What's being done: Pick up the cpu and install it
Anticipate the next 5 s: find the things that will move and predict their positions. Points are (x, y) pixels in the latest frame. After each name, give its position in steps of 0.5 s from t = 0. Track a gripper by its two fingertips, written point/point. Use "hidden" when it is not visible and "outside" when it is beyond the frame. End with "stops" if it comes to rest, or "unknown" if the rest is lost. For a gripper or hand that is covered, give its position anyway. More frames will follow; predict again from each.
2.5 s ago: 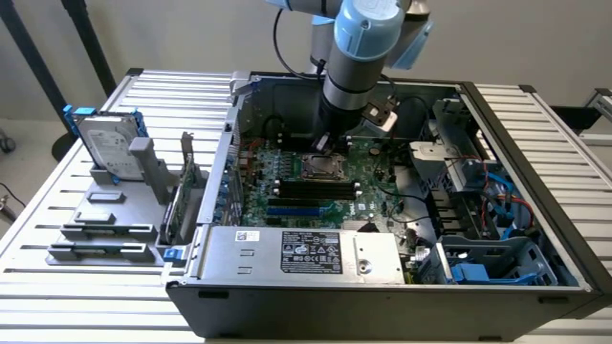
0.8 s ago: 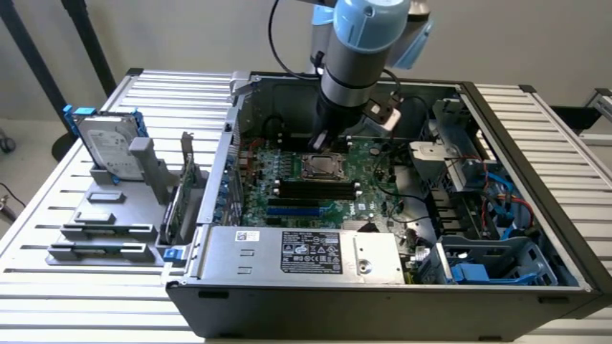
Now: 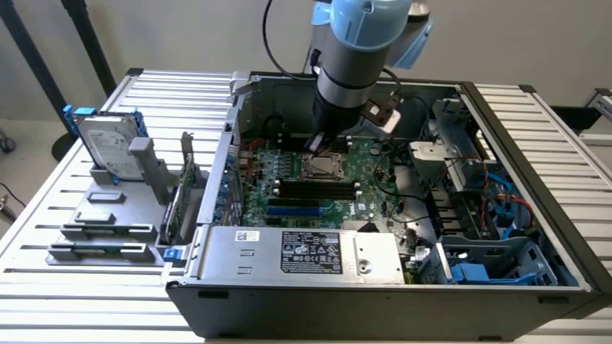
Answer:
gripper: (324, 150)/(324, 150) (321, 152)/(321, 151) (319, 152)/(319, 152) (319, 150)/(319, 150) (319, 149)/(319, 148) (319, 148)/(319, 148) (319, 148)/(319, 148) (319, 148)/(319, 148) (319, 148)/(319, 148) (316, 154)/(316, 153) (307, 156)/(307, 155)

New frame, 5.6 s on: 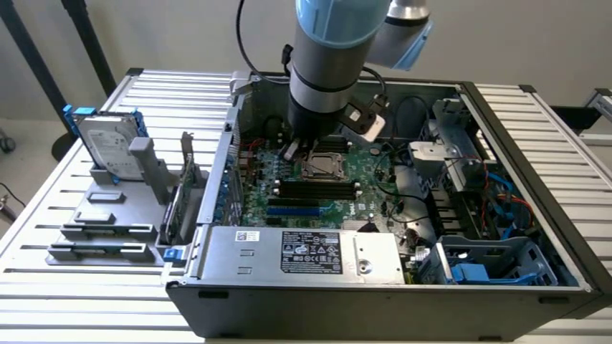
gripper: (304, 157)/(304, 156) (304, 158)/(305, 158) (305, 160)/(305, 160) (305, 162)/(305, 162) (305, 163)/(305, 163) (304, 164)/(304, 164) (303, 165)/(303, 165) (302, 167)/(302, 166) (300, 169)/(301, 169) stops

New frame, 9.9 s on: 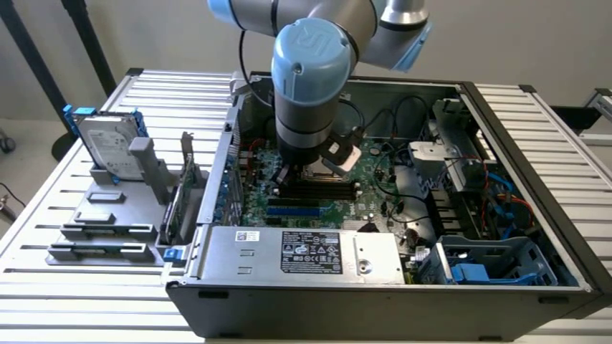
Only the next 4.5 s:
gripper: (299, 175)/(299, 174) (299, 174)/(299, 174) (299, 175)/(299, 175) (299, 177)/(299, 177) (299, 176)/(299, 176) (299, 169)/(299, 169) (299, 160)/(299, 160) (298, 155)/(299, 155) stops

